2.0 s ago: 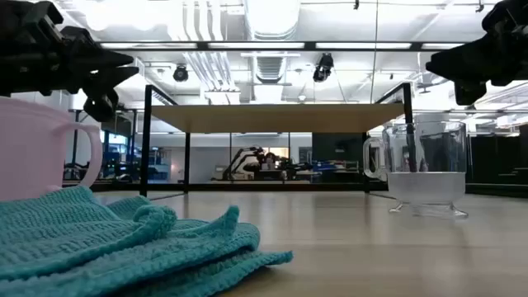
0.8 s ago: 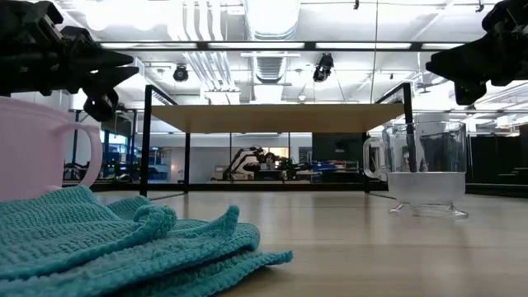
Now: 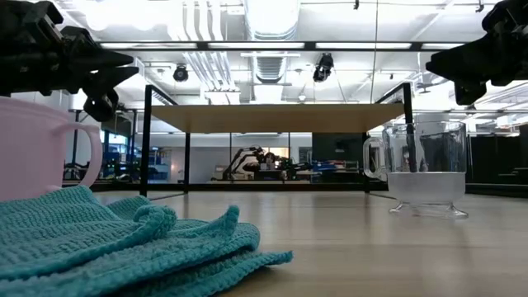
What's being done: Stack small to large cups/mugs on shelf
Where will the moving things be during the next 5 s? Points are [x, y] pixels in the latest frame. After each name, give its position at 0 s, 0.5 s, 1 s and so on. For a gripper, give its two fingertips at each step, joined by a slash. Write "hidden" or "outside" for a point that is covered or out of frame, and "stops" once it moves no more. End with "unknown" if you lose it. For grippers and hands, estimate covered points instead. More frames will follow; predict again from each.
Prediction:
robot's left gripper: [134, 75]/[130, 68] [134, 75]/[130, 68] [134, 75]/[130, 68] [134, 75]/[130, 68] [132, 39]/[128, 32] [122, 8]/outside outside outside outside outside outside
robot's right gripper: [430, 61]/[426, 66] [430, 61]/[426, 66] [430, 61]/[426, 66] [429, 53]/[425, 60] [430, 33]/[426, 40] outside outside outside outside outside outside

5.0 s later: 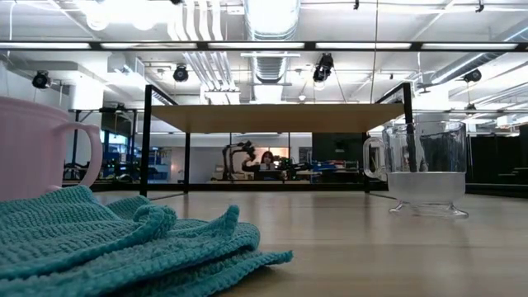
purple faceted cup: hidden hidden hidden hidden hidden hidden hidden hidden hidden [419, 0] [349, 8]

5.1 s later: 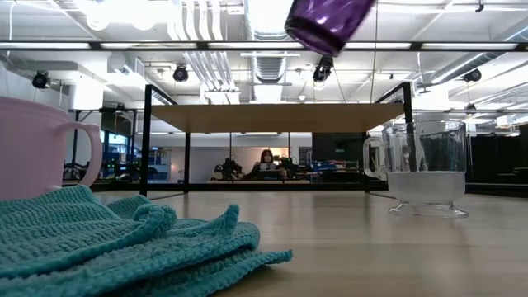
purple faceted cup: [332, 10] [343, 4] [351, 18] [359, 38] [363, 53] [361, 59] [361, 56] [360, 60] [357, 67] stops
robot's left gripper: outside outside outside [278, 24]/[279, 18] [307, 49]/[309, 43] [320, 35]/[321, 29] [320, 48]/[321, 43] [327, 71]/[328, 66] [325, 74]/[327, 69] [324, 82]/[326, 78] [329, 88]/[332, 83]
robot's right gripper: outside outside [384, 28]/[384, 28] [381, 39]/[381, 39] [378, 52]/[378, 52] [376, 56]/[376, 56] [377, 54]/[377, 54] [376, 55]/[376, 55] [370, 68]/[370, 68] [367, 62]/[367, 62] [364, 60]/[365, 60]

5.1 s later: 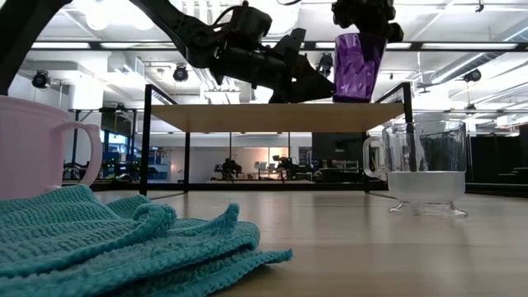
robot's left gripper: [330, 88]/[332, 83] [330, 88]/[332, 83] [335, 91]/[337, 86] [328, 89]/[330, 84] [326, 95]/[328, 90] [326, 93]/[328, 89] [316, 89]/[318, 84] [264, 24]/[264, 17] outside [91, 29]/[83, 18] [58, 69]/[48, 59]
robot's right gripper: [364, 61]/[364, 61] [361, 61]/[361, 61] [358, 61]/[358, 61] [356, 62]/[356, 62] [359, 69]/[359, 70] [355, 70]/[358, 72] [354, 50]/[357, 52] outside outside outside [310, 5]/[313, 13]

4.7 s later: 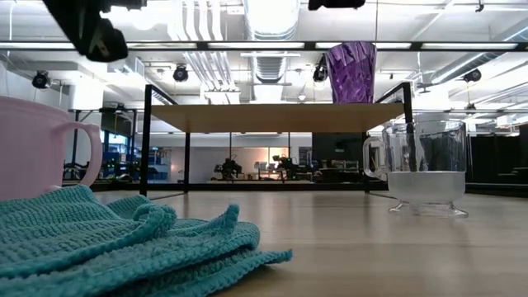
pink mug: [31, 153] [31, 153] [31, 153] [31, 153] [43, 143] [100, 93] [156, 42] [211, 29] [253, 64] [271, 78] [274, 80]
robot's left gripper: [80, 49]/[72, 38] [55, 83]/[43, 74] [56, 99]/[41, 91] [65, 117]/[50, 111] [61, 127]/[45, 121] [57, 129]/[56, 129] [113, 32]/[113, 32] [214, 15]/[214, 15] [252, 60]/[252, 60] [267, 72]/[267, 72] [268, 73]/[268, 73]
robot's right gripper: [311, 1]/[314, 9] [310, 4]/[314, 11] [311, 3]/[314, 11] [311, 3]/[314, 11] [312, 3]/[315, 11] [312, 3]/[315, 11] outside outside outside stops

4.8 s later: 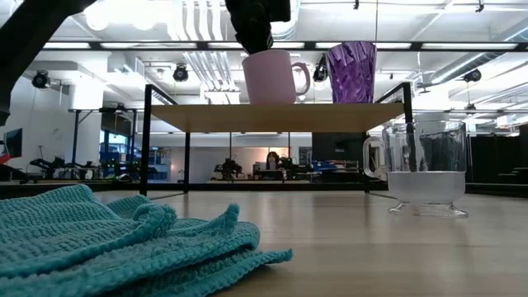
pink mug: [272, 79] [276, 80] [281, 81] stops
robot's left gripper: [267, 73]/[267, 73] [273, 72]/[272, 72] [279, 71]/[279, 70] [279, 70]/[279, 69] [265, 15]/[265, 14] outside outside outside outside outside outside
robot's right gripper: outside outside outside outside outside outside outside [441, 64]/[441, 69] [441, 102]/[441, 106] [440, 113]/[439, 116] [439, 120]/[437, 123]

